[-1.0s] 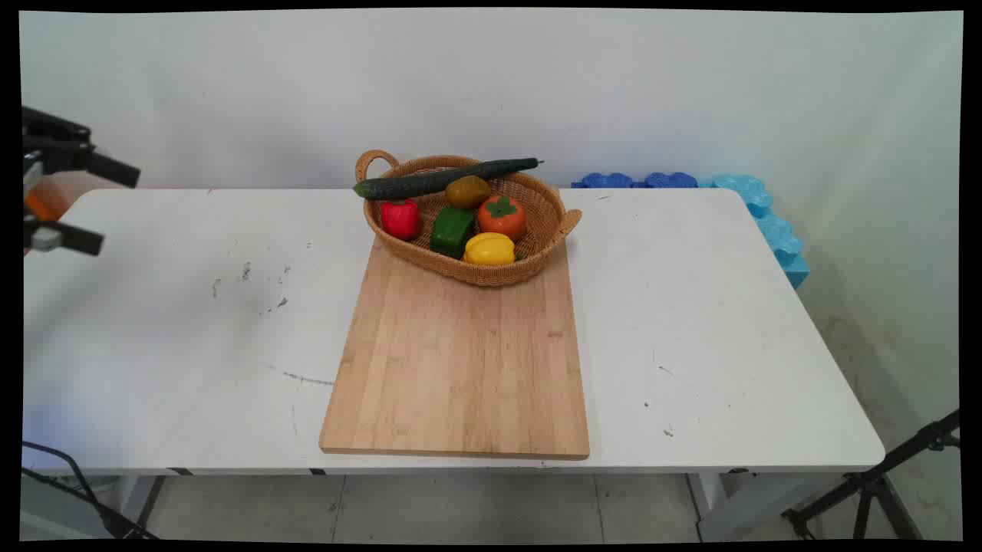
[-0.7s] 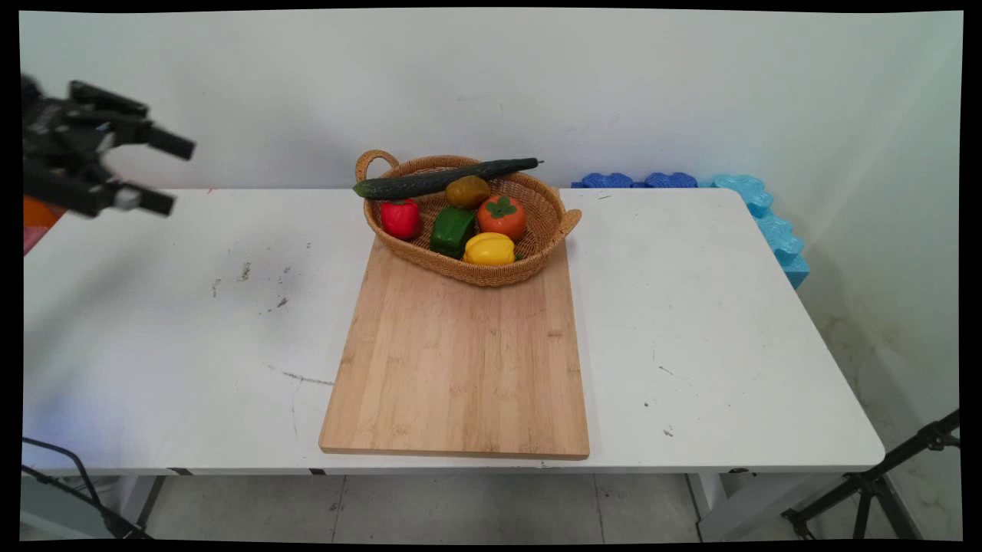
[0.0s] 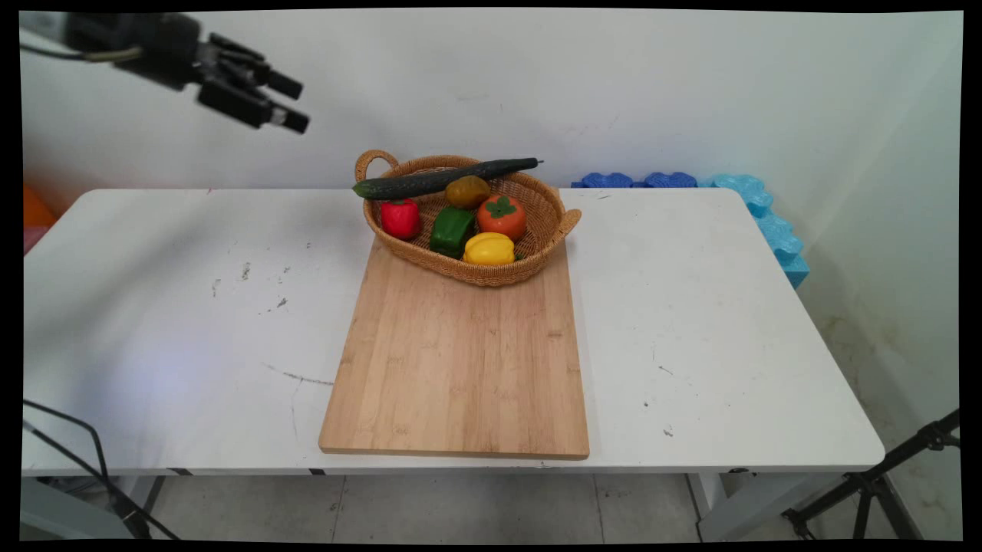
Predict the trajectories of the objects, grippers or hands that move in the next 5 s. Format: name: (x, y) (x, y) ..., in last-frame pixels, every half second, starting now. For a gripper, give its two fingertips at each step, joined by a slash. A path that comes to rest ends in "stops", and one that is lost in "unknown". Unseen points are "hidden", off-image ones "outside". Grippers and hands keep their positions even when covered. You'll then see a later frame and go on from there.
long dark green cucumber: (443, 178) (443, 178) (443, 178) (443, 178) (443, 178) (443, 178) (443, 177) (442, 175) (443, 145) (448, 104) (464, 66)
brown kiwi fruit: (468, 192) (468, 192) (468, 192) (468, 192) (468, 192) (468, 192) (463, 195) (454, 202) (444, 206) stops
black robot gripper: (305, 124)/(301, 90) (367, 116)/(354, 84) (410, 125)/(394, 96) (432, 154)/(417, 125) (433, 171)/(423, 143) (433, 182)/(425, 156) (431, 184)/(425, 163) (427, 180)/(424, 166) (429, 152)/(423, 139) (432, 114)/(424, 98) (437, 82)/(433, 63)

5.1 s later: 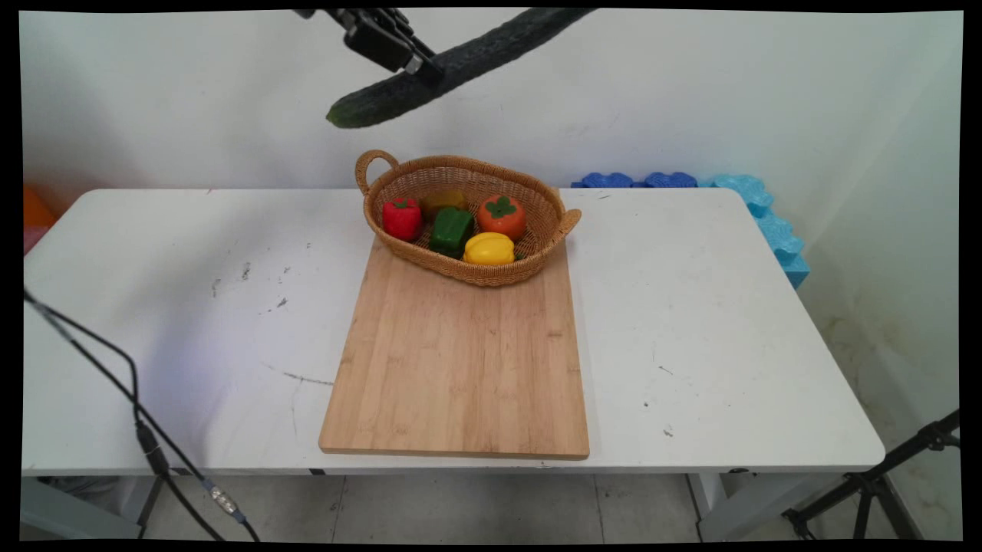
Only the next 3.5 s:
long dark green cucumber: (466, 61) (495, 148) (489, 258) (481, 320) (468, 365) (458, 382) (457, 386) (457, 394)
black robot gripper: (437, 78)/(434, 58) (443, 172)/(443, 145) (447, 276)/(448, 250) (445, 337)/(451, 312) (435, 380)/(441, 355) (427, 396)/(434, 370) (427, 400)/(434, 374) (426, 411)/(432, 366)

